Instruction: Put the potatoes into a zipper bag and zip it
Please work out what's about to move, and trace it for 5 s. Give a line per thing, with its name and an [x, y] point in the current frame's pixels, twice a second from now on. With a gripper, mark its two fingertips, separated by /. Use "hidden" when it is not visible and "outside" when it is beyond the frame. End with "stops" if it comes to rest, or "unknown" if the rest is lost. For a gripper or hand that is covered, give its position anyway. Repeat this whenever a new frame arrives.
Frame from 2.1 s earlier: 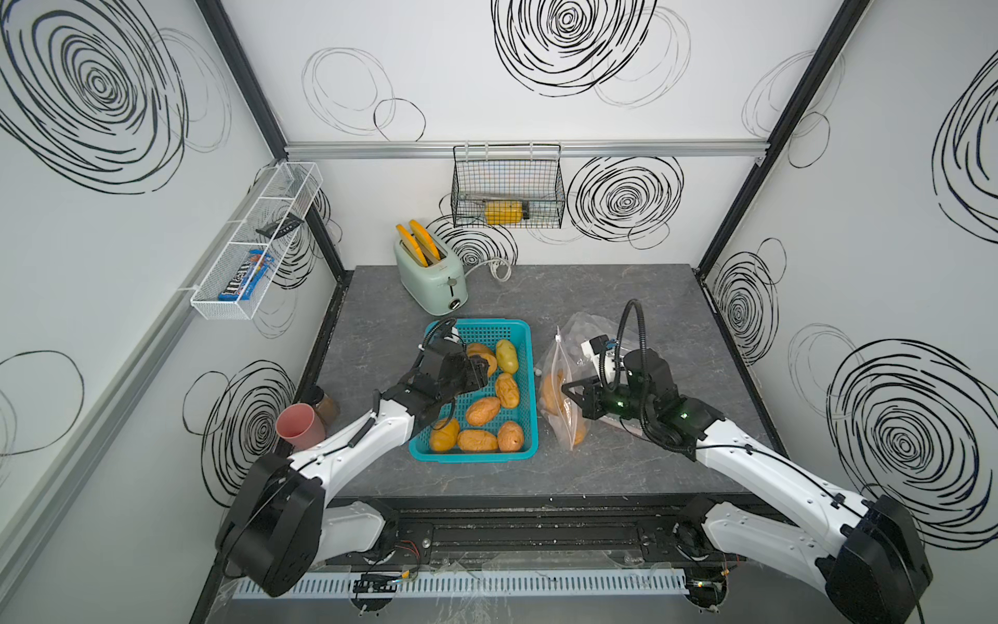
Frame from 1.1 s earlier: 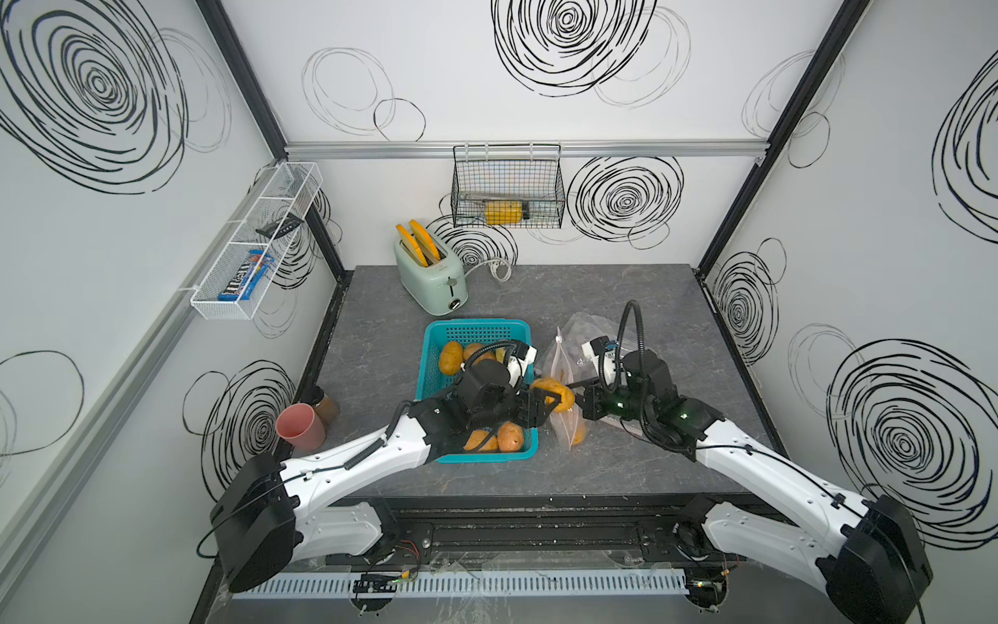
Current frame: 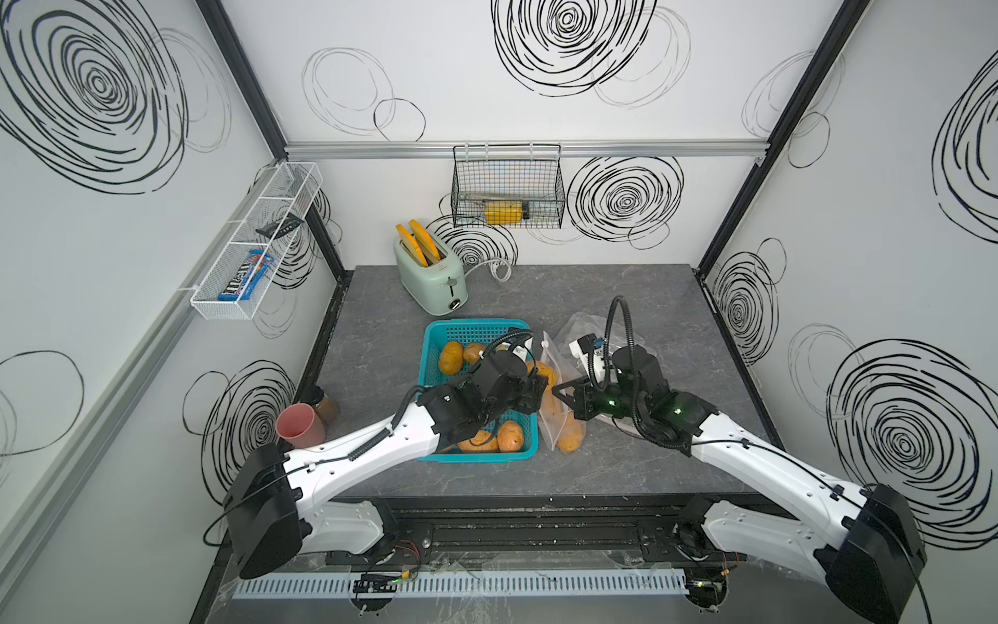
yellow potato: [541, 381] [540, 382] hidden [544, 401] [536, 412] [512, 424] [488, 437] [468, 438] [465, 441] hidden hidden
robot's left gripper: [522, 374]/[547, 382] [523, 378]/[548, 389] [525, 392]/[549, 403] [532, 400]/[557, 415] [538, 398]/[570, 423] [534, 386]/[566, 406] [494, 373]/[530, 380] [454, 397]/[492, 396] [448, 413]/[488, 414] [448, 426]/[489, 430] [451, 430]/[485, 434]

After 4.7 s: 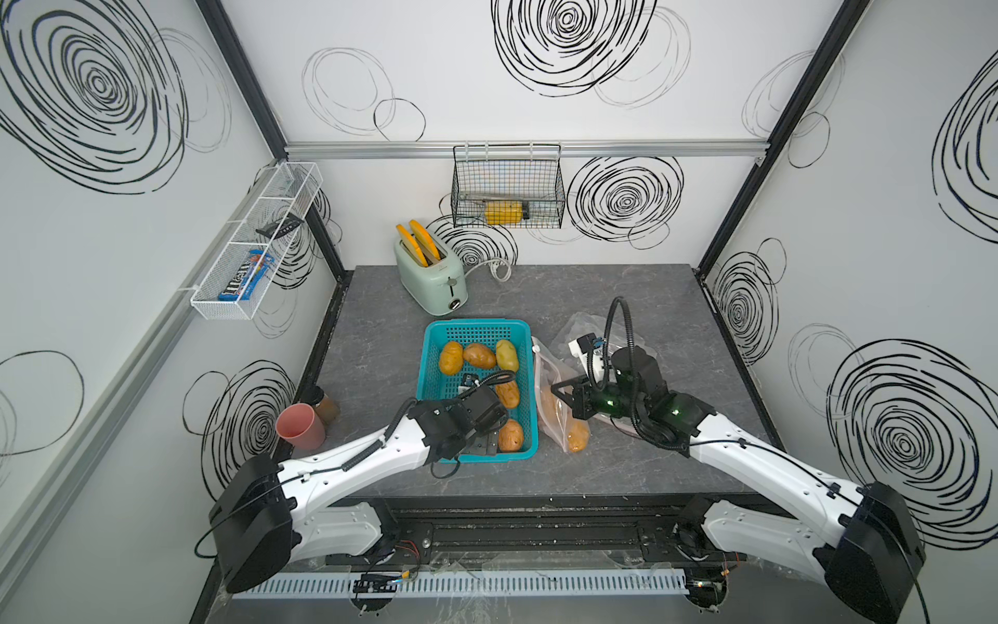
yellow potato: hidden hidden hidden [545, 404] [545, 407] [541, 404] [522, 401] [522, 409] [510, 396] [503, 392] [501, 386]
robot's left gripper: [448, 429]/[489, 435] [450, 428]/[483, 432] [503, 391]/[532, 396] [534, 396]/[556, 399] [533, 400]/[557, 401] [531, 390]/[561, 389] [516, 391]/[549, 389] [512, 401]/[542, 398] [484, 395]/[517, 390] [471, 381]/[508, 384] [501, 392]/[529, 388]
robot's right gripper: [552, 389]/[552, 389] [552, 389]/[552, 389] [552, 389]/[553, 389] [555, 389]/[555, 389] [555, 391]/[555, 391] [554, 388]/[555, 388] [552, 390]/[552, 390] [552, 391]/[552, 391] [552, 391]/[552, 391] [551, 391]/[551, 391] [534, 402]/[534, 402]

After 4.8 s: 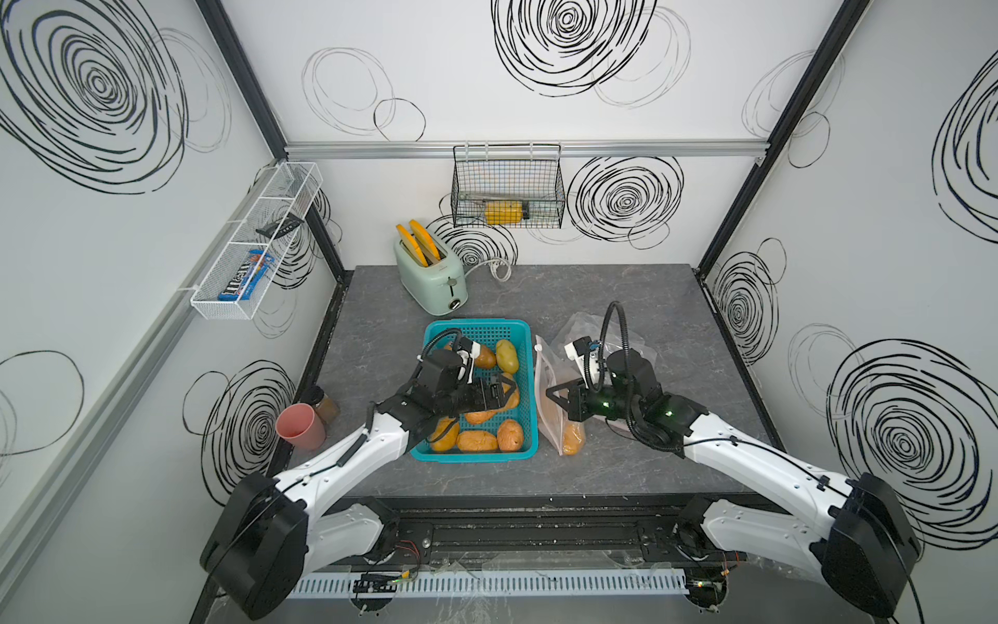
yellow potato: [502, 395] [499, 374] [489, 363] [469, 373] [459, 388] [462, 388] [472, 375] [482, 363] [554, 387] [558, 385] [547, 390]
clear zipper bag: [558, 399] [548, 417] [544, 422] [548, 405] stops
orange-brown potato: [571, 440] [555, 451] [546, 454] [546, 441] [546, 429] [546, 429] [547, 431] [549, 432] [549, 432] stops
robot's left gripper: [486, 391]/[516, 387] [501, 385]/[527, 375] [491, 393]/[517, 382] [456, 367]/[490, 358] [449, 369]/[486, 366] [443, 381]/[480, 380] [447, 385]/[474, 385] [460, 368]/[483, 367] [547, 398]/[563, 405] [552, 396]/[567, 401] [537, 398]/[558, 402]
robot's right gripper: [546, 393]/[547, 393] [514, 416]/[514, 416] [511, 381]/[511, 381] [528, 375]/[529, 374] [539, 383]/[539, 383] [540, 388]/[540, 388] [540, 393]/[541, 393] [545, 394]/[545, 394] [551, 395]/[551, 395] [562, 396]/[563, 396] [554, 395]/[555, 395]

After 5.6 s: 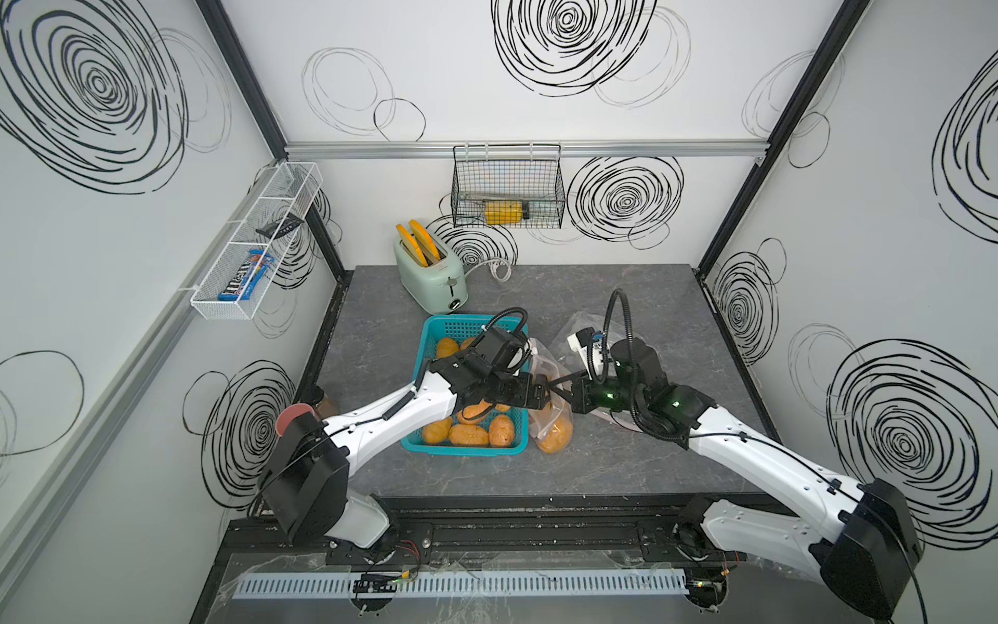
yellow potato: [541, 398] [540, 399] [540, 395] [540, 399] [541, 390] [505, 393] [486, 401] [494, 399] [486, 386] [485, 407] [472, 404]
clear zipper bag: [550, 399] [548, 399] [547, 399] [547, 399] [550, 390] [505, 400] [485, 417] [494, 419] [497, 406] [491, 417] [483, 418]
orange-brown potato: [554, 437] [550, 437] [549, 437] [549, 437] [552, 426] [512, 444] [491, 459] [501, 452] [516, 432] [505, 432] [496, 435]
orange-brown potato: [549, 415] [547, 415] [546, 415] [546, 415] [544, 406] [490, 416] [464, 431] [472, 429] [483, 421] [476, 427] [472, 429]
robot's left gripper: [519, 392]/[553, 398] [517, 384]/[537, 387] [527, 399]/[537, 400] [525, 389]/[545, 392] [478, 322]/[507, 326] [444, 313]/[478, 326] [401, 350]/[441, 363] [431, 338]/[462, 377] [410, 332]/[447, 365] [436, 378]/[454, 426] [456, 395]/[461, 429]
robot's right gripper: [550, 386]/[550, 386] [548, 384]/[548, 384] [546, 385]/[547, 385] [546, 386]/[546, 385] [550, 371]/[550, 371] [522, 371]/[522, 370] [490, 389]/[490, 389] [508, 417]/[508, 416] [489, 379]/[489, 378] [503, 410]/[503, 409] [505, 425]/[505, 424]

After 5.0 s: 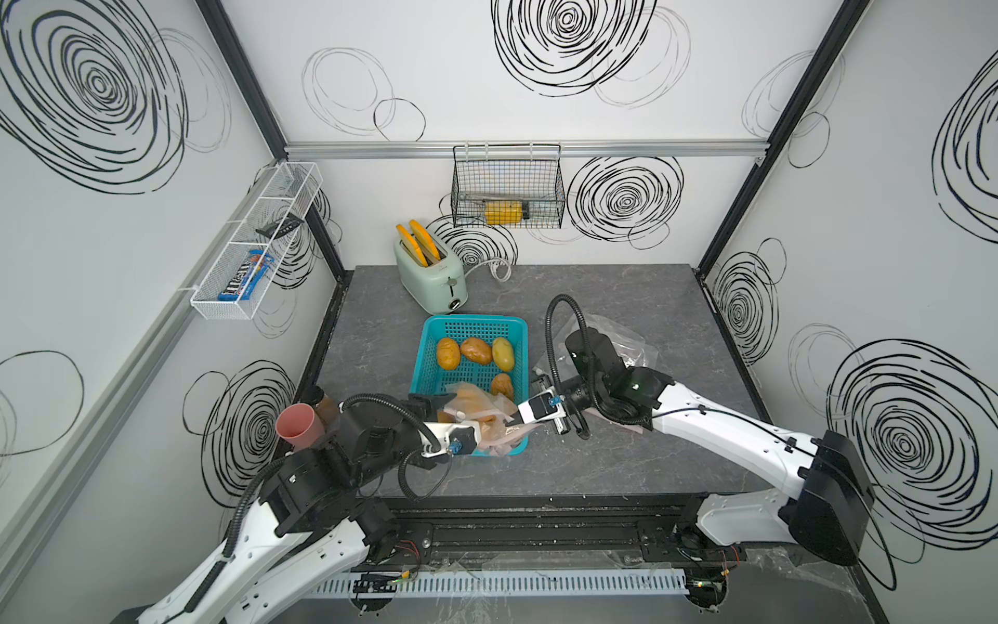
yellow potato: [472, 404] [470, 404] [467, 404] [469, 402] [475, 401] [476, 405] [476, 406] [477, 401] [477, 402] [483, 407] [491, 412]
orange-brown potato: [472, 429] [471, 429] [470, 429] [464, 428] [457, 429] [456, 431] [454, 429] [450, 423] [446, 422] [455, 428] [466, 434]
robot's left gripper: [456, 395]/[461, 429] [459, 411]/[460, 426] [459, 422]/[459, 425] [457, 406]/[458, 407] [463, 382]/[464, 383] [463, 389]/[464, 390] [462, 392]/[463, 393] [454, 378]/[455, 379] [448, 370]/[449, 372] [444, 371]/[445, 372] [434, 364]/[467, 408]
robot's right gripper: [505, 425]/[505, 424] [507, 424]/[506, 423] [507, 423]/[507, 422] [514, 428]/[506, 388] [490, 412]/[486, 378] [473, 391]/[471, 369] [464, 394]/[463, 387] [462, 380]/[462, 374] [479, 382]/[478, 377] [496, 385]/[496, 380] [494, 394]/[494, 389]

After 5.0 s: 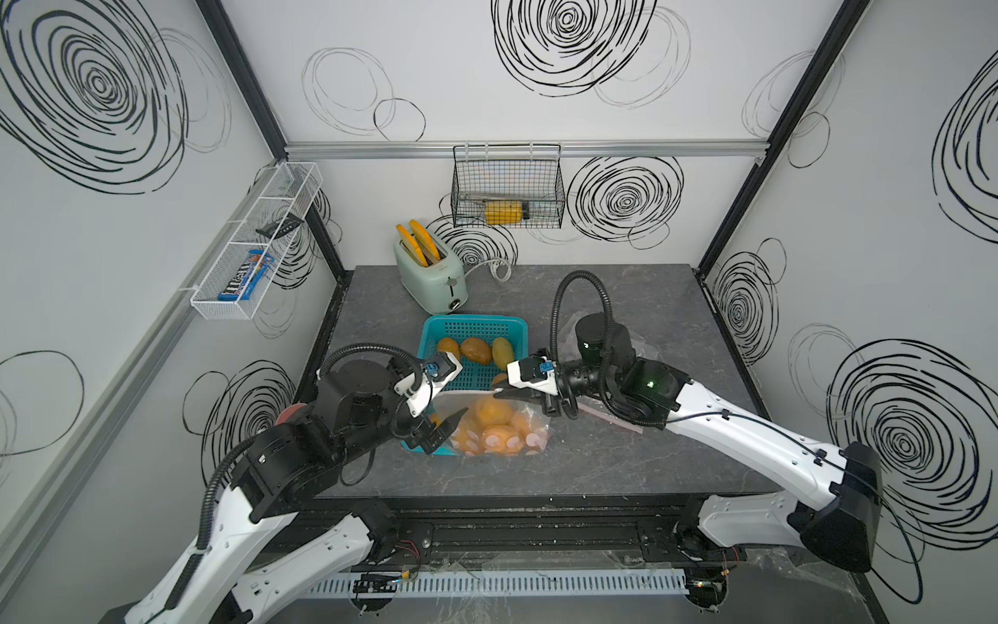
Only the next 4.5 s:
yellow potato: [491, 412] [491, 413] [491, 410] [478, 399] [473, 401] [471, 403] [470, 405] [436, 369] [374, 323] [315, 346]
clear zipper bag: [494, 424] [494, 426] [493, 423] [482, 412] [479, 412] [479, 414] [479, 416] [442, 372] [376, 316] [347, 349]
orange-brown potato: [501, 440] [501, 441] [499, 438] [481, 431] [474, 432] [472, 434] [470, 435] [432, 398] [365, 348] [302, 371]
orange-brown potato: [466, 434] [466, 435] [465, 434] [448, 421] [442, 422] [441, 423] [440, 424] [408, 386] [360, 332] hidden
robot's left gripper: [434, 364]/[467, 408] [458, 383]/[472, 409] [458, 388]/[458, 389] [441, 366]/[442, 367] [433, 369]/[434, 370] [429, 369]/[430, 370] [429, 371]/[430, 372] [410, 348]/[411, 349] [304, 287]/[306, 287] [364, 326]/[366, 326]
robot's right gripper: [494, 394]/[494, 389] [496, 400]/[495, 396] [494, 392]/[494, 388] [496, 379]/[496, 374] [512, 390]/[512, 385] [533, 400]/[533, 396] [535, 402]/[535, 397] [535, 403]/[543, 364] [536, 401]/[547, 368] [542, 413]/[554, 382]

